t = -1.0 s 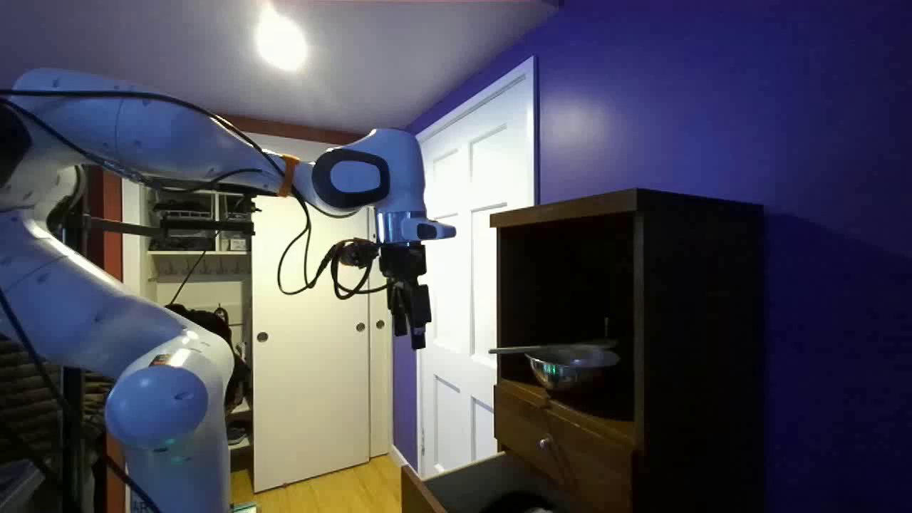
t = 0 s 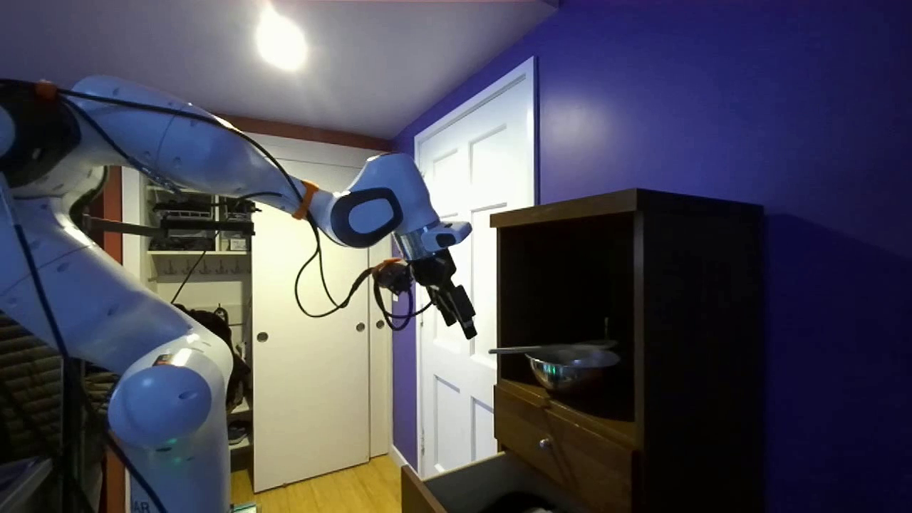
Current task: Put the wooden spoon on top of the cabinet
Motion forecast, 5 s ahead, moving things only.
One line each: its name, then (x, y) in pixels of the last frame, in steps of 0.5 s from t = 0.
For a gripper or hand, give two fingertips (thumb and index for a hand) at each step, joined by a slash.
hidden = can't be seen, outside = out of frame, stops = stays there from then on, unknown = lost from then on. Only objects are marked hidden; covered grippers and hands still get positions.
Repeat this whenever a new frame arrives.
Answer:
wooden spoon: (556, 348) (556, 348) (556, 348) (556, 348) (556, 348) (558, 334) (545, 324) (521, 329) (501, 337) (529, 301) (558, 219)
gripper: (471, 336)/(453, 325) (480, 361)/(459, 347) (486, 350)/(465, 337) (491, 357)/(476, 346) (500, 361)/(494, 356) (500, 350)/(497, 348) (493, 336)/(491, 334) (439, 328)/(436, 326) (402, 329)/(402, 327) (424, 306)/(426, 303) (459, 248)/(461, 246)

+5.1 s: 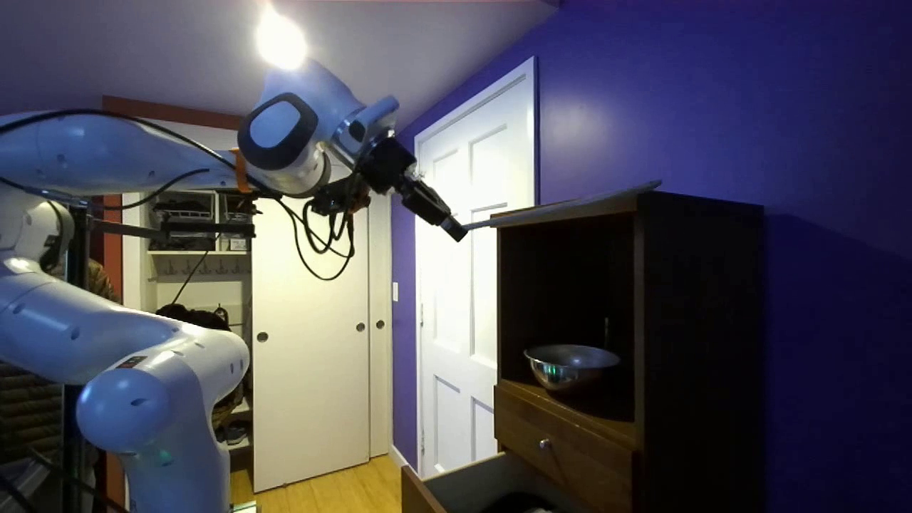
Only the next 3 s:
wooden spoon: (561, 208) (558, 178) (555, 147) (551, 136) (546, 162) (545, 186) (550, 202)
human hand: outside outside outside outside outside (24, 309)/(50, 322) (11, 308)/(31, 321)
gripper: (465, 237)/(466, 236) (498, 222)/(498, 222) (517, 146)/(515, 147) (489, 160)/(486, 162) (488, 172)/(485, 174) (502, 195)/(499, 197) (526, 197)/(520, 201)

